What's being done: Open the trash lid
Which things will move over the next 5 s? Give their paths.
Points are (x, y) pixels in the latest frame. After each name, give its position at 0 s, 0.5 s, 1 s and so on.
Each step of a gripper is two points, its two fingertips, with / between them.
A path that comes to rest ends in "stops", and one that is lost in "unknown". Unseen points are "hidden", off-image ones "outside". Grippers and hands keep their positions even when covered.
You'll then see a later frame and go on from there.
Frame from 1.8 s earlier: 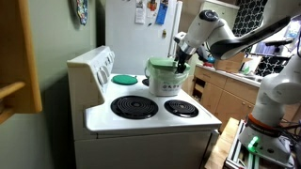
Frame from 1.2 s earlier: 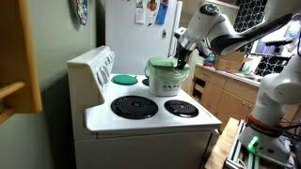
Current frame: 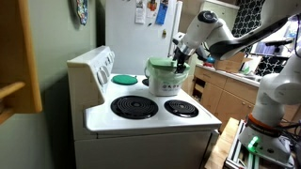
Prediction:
green trash bin lid: (168, 62) (168, 62) (168, 60) (169, 54) (169, 47) (168, 45) (167, 44) (166, 44) (166, 44) (166, 44) (166, 56)
gripper: (174, 60)/(176, 72) (174, 60)/(175, 72) (174, 53)/(173, 66) (175, 46)/(173, 57) (179, 34)/(172, 44) (178, 30)/(169, 37) (179, 27)/(168, 32) (178, 29)/(167, 33) (177, 30)/(166, 34) (182, 25)/(170, 29) (187, 30)/(174, 31)

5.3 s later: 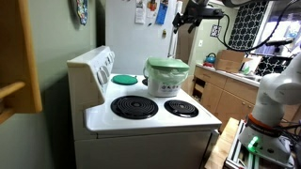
gripper: (188, 32)/(175, 32) (183, 48)/(173, 51) (180, 64)/(175, 72) (179, 65)/(176, 74) (178, 63)/(176, 73) (178, 62)/(177, 73) (179, 63)/(179, 74) (178, 62)/(178, 73) (178, 61)/(177, 73) (179, 54)/(178, 65) (176, 58)/(175, 69)

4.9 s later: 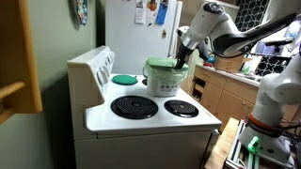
green trash bin lid: (166, 63) (166, 63) (166, 63) (167, 62) (167, 59) (168, 52) (167, 47) (166, 44) stops
gripper: (177, 57)/(175, 68) (175, 61)/(174, 72) (175, 63)/(174, 74) (174, 60)/(174, 72) (175, 54)/(174, 66) (178, 42)/(174, 54) (181, 33)/(173, 43) (180, 30)/(171, 38) (178, 29)/(168, 35) (177, 31)/(166, 37) (177, 25)/(166, 31)

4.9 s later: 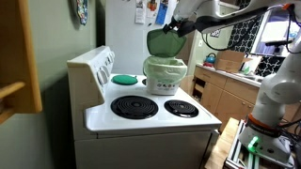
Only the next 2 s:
gripper: (177, 26)/(166, 32) (177, 25)/(166, 31) (178, 27)/(166, 31) (189, 25)/(176, 30) (192, 34)/(179, 36)

